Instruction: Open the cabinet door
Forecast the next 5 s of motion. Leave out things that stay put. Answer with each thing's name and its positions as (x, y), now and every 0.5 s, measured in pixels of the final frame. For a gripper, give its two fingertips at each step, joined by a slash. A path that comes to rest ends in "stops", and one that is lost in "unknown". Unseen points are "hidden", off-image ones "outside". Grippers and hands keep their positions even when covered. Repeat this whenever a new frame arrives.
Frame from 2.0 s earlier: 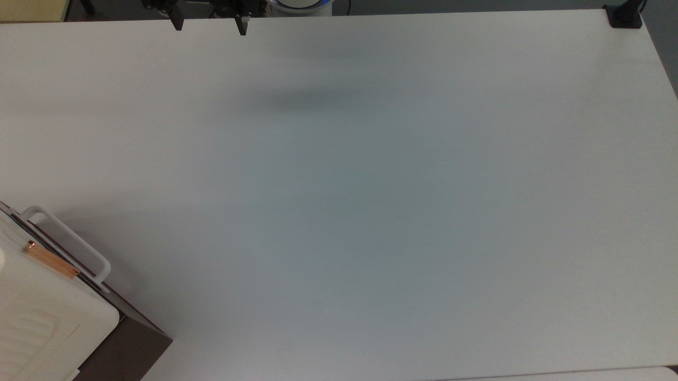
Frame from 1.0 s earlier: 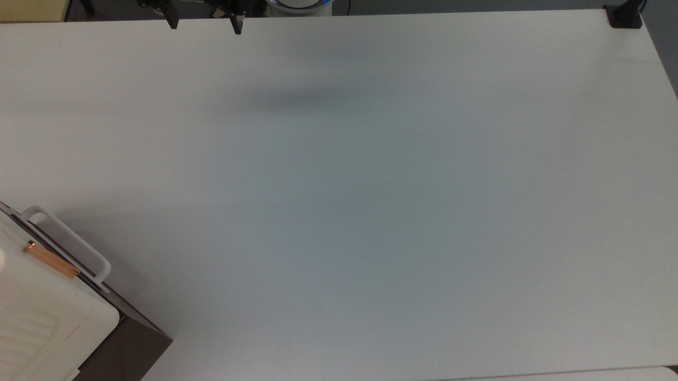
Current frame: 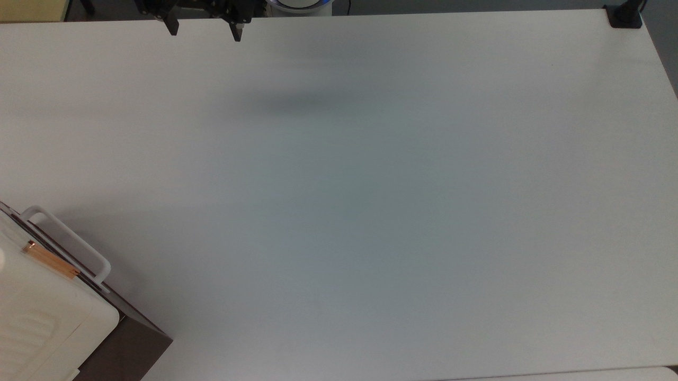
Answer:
gripper: (180, 32)/(238, 37) (175, 40)/(234, 45) (170, 68)/(232, 72) (132, 110)/(196, 121) (91, 149)/(154, 167) (68, 186)/(127, 212) (36, 189)/(92, 218) (27, 195)/(82, 225) (25, 206)/(80, 236) (18, 212)/(79, 244) (12, 220)/(71, 251)

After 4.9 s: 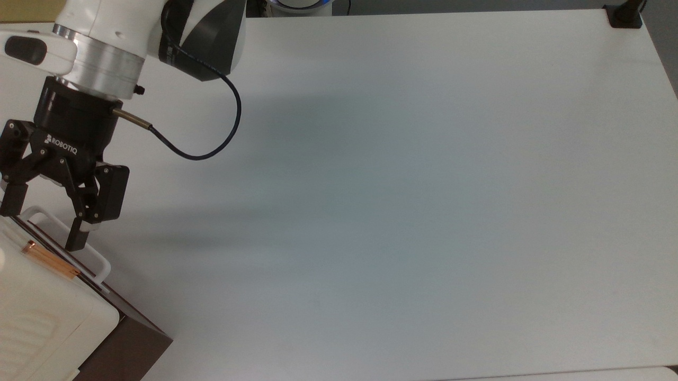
gripper: (11, 217)/(71, 249) (10, 226)/(61, 255) (22, 237)/(59, 257) (27, 241)/(58, 257) (23, 237)/(60, 257) (27, 237)/(67, 257) (40, 241)/(80, 260) (34, 240)/(74, 259) (13, 234)/(52, 254) (35, 246)/(51, 253) (40, 248)/(49, 252)

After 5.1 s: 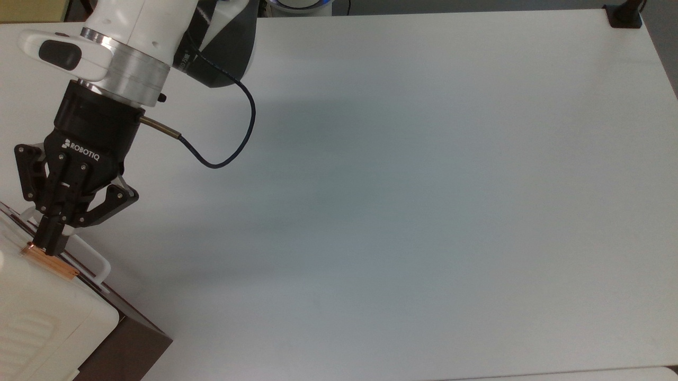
cream cabinet door with copper handle: (34, 252) (34, 252) (34, 252) (34, 252) (34, 252) (34, 252) (33, 253) (32, 254) (32, 254) (40, 244) (50, 214)
gripper: (40, 248)/(50, 253) (23, 239)/(54, 254) (12, 231)/(60, 255) (10, 230)/(58, 254) (16, 238)/(62, 261) (23, 245)/(65, 266) (25, 248)/(57, 264) (36, 256)/(55, 265) (43, 258)/(54, 264) (59, 246)/(70, 252) (88, 221)/(99, 225)

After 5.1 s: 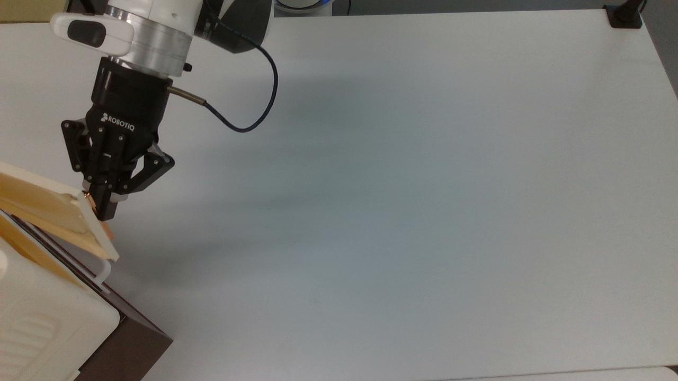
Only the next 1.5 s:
cream cabinet door with copper handle: (51, 210) (57, 174) (58, 170) (59, 162)
gripper: (92, 217)/(103, 221) (146, 157)/(162, 161) (196, 85)/(250, 96) (161, 35)/(216, 46)

